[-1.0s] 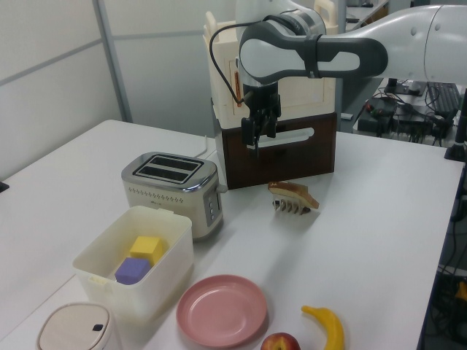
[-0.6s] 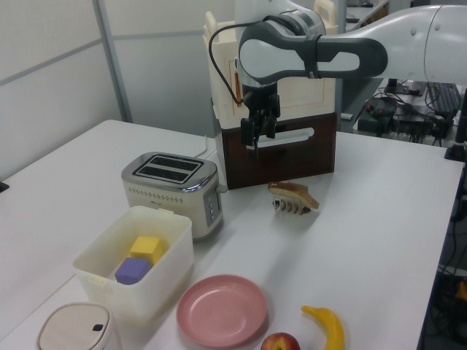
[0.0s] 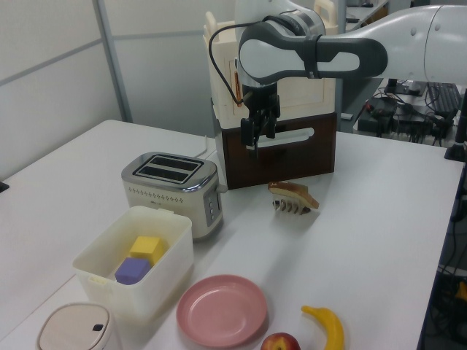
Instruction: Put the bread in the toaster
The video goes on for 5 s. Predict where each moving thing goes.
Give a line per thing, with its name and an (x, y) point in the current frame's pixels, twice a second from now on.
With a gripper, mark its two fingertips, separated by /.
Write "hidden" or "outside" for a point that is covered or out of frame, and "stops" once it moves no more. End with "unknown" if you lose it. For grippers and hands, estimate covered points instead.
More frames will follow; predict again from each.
slice of bread: (293, 198) (293, 198) (293, 198) (293, 198) (293, 198) (294, 196) (290, 187) (278, 160) (242, 144) (200, 132) (176, 134)
gripper: (270, 138)/(254, 155) (275, 135)/(258, 152) (289, 141)/(273, 159) (297, 160)/(283, 180) (299, 176)/(289, 194) (295, 184)/(294, 187) (294, 174)/(293, 177) (287, 145)/(286, 147) (251, 133)/(250, 135) (208, 123)/(206, 124) (186, 131)/(184, 132)

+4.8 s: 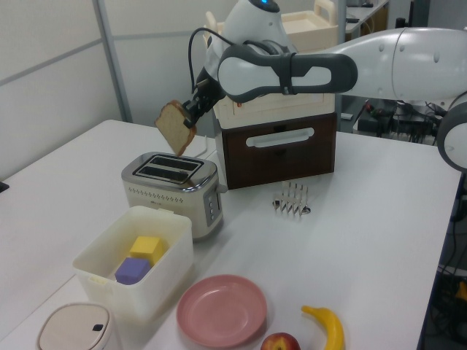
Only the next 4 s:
slice of bread: (175, 128) (176, 142) (177, 154) (177, 158) (178, 155) (175, 161) (171, 166) stops
gripper: (190, 124)/(188, 125) (188, 144)/(186, 145) (192, 157)/(190, 158) (195, 161)/(193, 163) (194, 156)/(192, 157) (201, 150)/(185, 157) (206, 146)/(184, 155) (217, 148)/(197, 160) (242, 154)/(223, 168)

